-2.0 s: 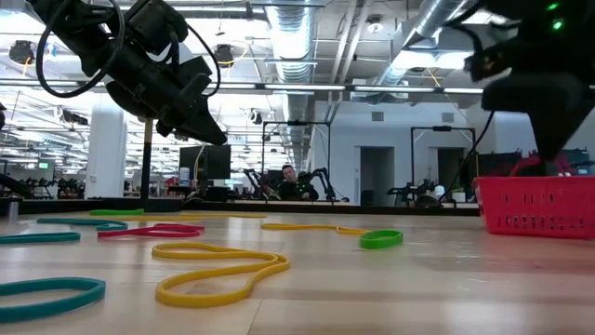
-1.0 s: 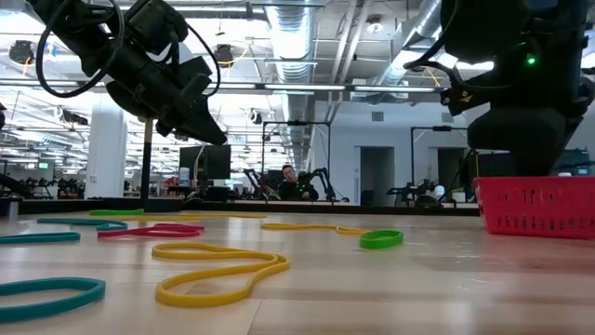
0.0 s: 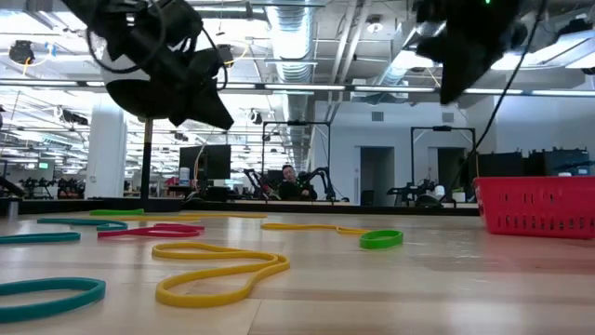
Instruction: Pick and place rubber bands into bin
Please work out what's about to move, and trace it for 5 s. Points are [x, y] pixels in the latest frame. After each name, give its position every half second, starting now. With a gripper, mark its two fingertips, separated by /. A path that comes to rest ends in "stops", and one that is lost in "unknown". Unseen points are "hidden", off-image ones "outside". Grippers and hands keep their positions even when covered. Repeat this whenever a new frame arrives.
yellow rubber band: [223, 215] [223, 215] [223, 215] [223, 215] [223, 215] [223, 215] [246, 208] [284, 197] [359, 163] [371, 158] [365, 164]
robot's left gripper: [230, 127]/[232, 125] [241, 180]/[243, 178] [250, 214]/[251, 213] [255, 212]/[256, 212] [256, 210]/[257, 211] [256, 210]/[257, 211] [260, 224]/[262, 225] [293, 203]/[293, 203] [378, 102]/[378, 102] [375, 110]/[375, 110] [369, 117]/[369, 117]
robot's right gripper: [443, 102]/[449, 99] [410, 87]/[414, 90] [409, 117]/[413, 121] [410, 119]/[414, 123] [408, 121]/[413, 125] [407, 123]/[412, 127] [408, 124]/[412, 127] [407, 124]/[412, 128] [405, 128]/[410, 131] [415, 146]/[418, 148] [387, 161]/[391, 160]

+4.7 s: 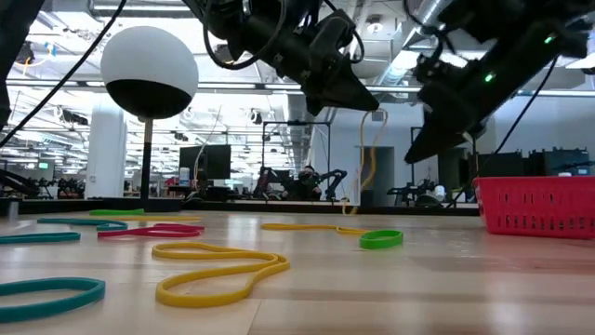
yellow rubber band: [367, 161] [364, 167] [360, 173] [361, 174] [361, 174] [362, 176] [367, 175] [371, 172] [386, 168] [427, 164] [480, 158]
robot's left gripper: [376, 108]/[376, 108] [366, 121]/[366, 121] [364, 124]/[364, 124] [364, 123]/[364, 123] [362, 126]/[362, 126] [363, 125]/[363, 125] [366, 121]/[366, 121] [370, 117]/[370, 117] [364, 123]/[365, 123] [301, 110]/[303, 110] [238, 112]/[240, 111]
robot's right gripper: [406, 164]/[409, 163] [384, 137]/[387, 138] [375, 129]/[377, 129] [366, 129]/[368, 129] [377, 130]/[377, 128] [374, 132]/[375, 131] [369, 129]/[369, 127] [368, 128]/[368, 128] [376, 132]/[376, 132] [417, 80]/[417, 80] [484, 107]/[484, 107]

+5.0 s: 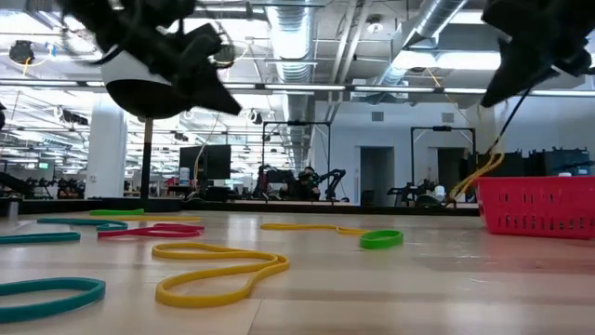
yellow rubber band: [480, 158] [516, 164] [553, 170] hidden hidden hidden hidden hidden hidden hidden hidden
yellow rubber band: [154, 219] [154, 219] [154, 219] [154, 219] [154, 219] [154, 219] [154, 219] [154, 219] [154, 219] [209, 197] [277, 169]
robot's left gripper: [238, 112]/[240, 111] [219, 127]/[220, 125] [218, 128]/[220, 126] [217, 129]/[219, 127] [195, 166]/[196, 164] [189, 213]/[190, 214] [194, 207]/[195, 207] [181, 218]/[182, 218] [175, 227]/[176, 227] [201, 211]/[201, 211] [281, 123]/[281, 123]
robot's right gripper: [484, 107]/[484, 107] [550, 151]/[550, 151] [569, 151]/[569, 151] [524, 149]/[527, 148] [468, 137]/[475, 137] [448, 129]/[456, 128] [449, 129]/[456, 128] [449, 129]/[456, 128] [447, 129]/[455, 128] [442, 127]/[449, 127] [415, 131]/[423, 131]

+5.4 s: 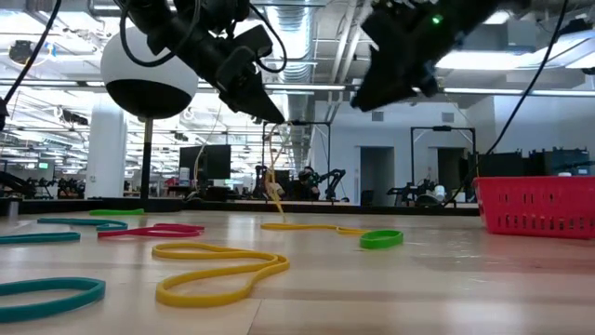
yellow rubber band: [276, 170] [275, 166] [284, 168] [280, 171] [301, 170] [399, 166] [492, 163] [568, 162] [536, 173] hidden hidden
robot's left gripper: [282, 123]/[282, 123] [288, 115]/[288, 115] [288, 115]/[288, 115] [285, 120]/[285, 119] [286, 118]/[286, 118] [281, 124]/[282, 123] [274, 131]/[275, 131] [275, 131]/[275, 130] [275, 131]/[275, 130] [273, 132]/[274, 132] [225, 69]/[226, 69]
robot's right gripper: [351, 105]/[360, 109] [304, 136]/[314, 139] [277, 137]/[286, 141] [296, 155]/[296, 155] [304, 148]/[304, 148] [374, 101]/[374, 101] [509, 116]/[509, 116] [577, 131]/[577, 131] [533, 144]/[540, 143] [493, 140]/[503, 137] [431, 33]/[437, 31]

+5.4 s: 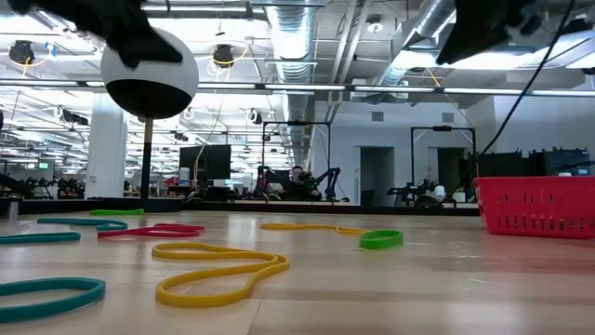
green rubber band: [117, 212] [117, 212] [117, 212] [117, 212] [117, 212] [128, 210] [202, 154] [311, 126] [427, 131] [492, 149] hidden
robot's left gripper: [183, 63]/[182, 60] [172, 129]/[173, 127] [140, 190]/[143, 191] [137, 199]/[140, 201] [138, 205]/[141, 206] [143, 212]/[144, 212] [233, 137]/[233, 137] [316, 110]/[316, 110] [447, 101]/[447, 101] [529, 111]/[529, 111] [512, 152]/[515, 149]
robot's right gripper: [438, 65]/[445, 66] [379, 73]/[382, 80] [360, 125]/[365, 128] [360, 109]/[366, 114] [361, 110]/[366, 115] [361, 111]/[366, 115] [363, 107]/[369, 113] [386, 66]/[389, 75] [441, 77]/[449, 81] [463, 88]/[472, 93] [462, 88]/[471, 93]

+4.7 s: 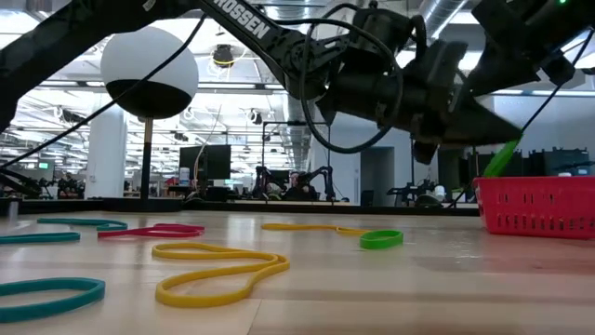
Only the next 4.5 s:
robot's left gripper: [521, 134]/[521, 134] [503, 157]/[507, 151] [407, 102]/[407, 95] [314, 46]/[313, 41] [233, 106]/[234, 102] [222, 121]/[224, 118] [209, 145]/[210, 143] [206, 149]/[207, 147] stops
robot's right gripper: [463, 89]/[472, 93] [464, 91]/[473, 96] [467, 90]/[475, 95] [468, 92]/[476, 97] [412, 77]/[416, 84] [369, 123]/[373, 129] [368, 123]/[371, 129] [363, 118]/[367, 124] [359, 139]/[366, 142] [357, 184]/[364, 183]

